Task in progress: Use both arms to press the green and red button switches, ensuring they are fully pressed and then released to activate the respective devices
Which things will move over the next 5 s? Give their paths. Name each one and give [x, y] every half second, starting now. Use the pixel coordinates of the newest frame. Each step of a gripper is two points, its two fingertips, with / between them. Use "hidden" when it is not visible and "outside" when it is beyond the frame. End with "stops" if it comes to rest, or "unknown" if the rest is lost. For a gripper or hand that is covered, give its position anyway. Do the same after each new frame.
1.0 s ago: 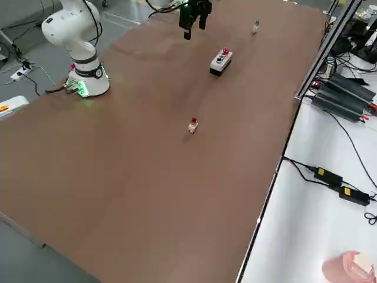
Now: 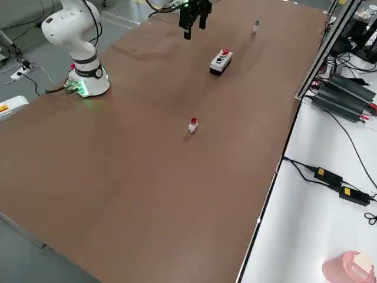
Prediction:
robot's left gripper: outside outside [270, 1]/[271, 0] [266, 9]/[266, 9] [262, 15]/[262, 15] [258, 19]/[258, 18] stops
robot's right gripper: [188, 39]/[202, 29] [188, 39]/[201, 29] [192, 42]/[197, 39] [200, 67]/[200, 67] [205, 92]/[205, 91] [205, 113]/[205, 113] [201, 122]/[201, 121] [199, 123]/[200, 123] stops

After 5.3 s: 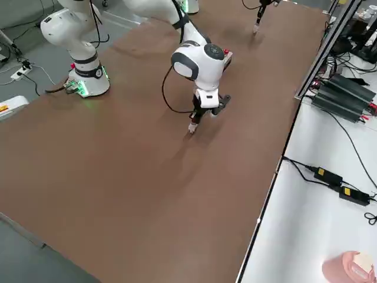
robot's left gripper: [259, 20]/[259, 20] [259, 20]/[259, 20] [259, 20]/[259, 20] [259, 20]/[259, 20] [259, 20]/[259, 20] [259, 18]/[259, 18] [263, 13]/[263, 13] outside outside outside outside
robot's right gripper: [197, 122]/[197, 122] [197, 123]/[197, 123] [197, 123]/[197, 123] [197, 123]/[197, 123] [197, 122]/[197, 122] [198, 119]/[199, 118] [199, 118]/[207, 110] [196, 103]/[209, 92] [194, 74]/[208, 64] [192, 49]/[206, 39] [191, 46]/[205, 35]

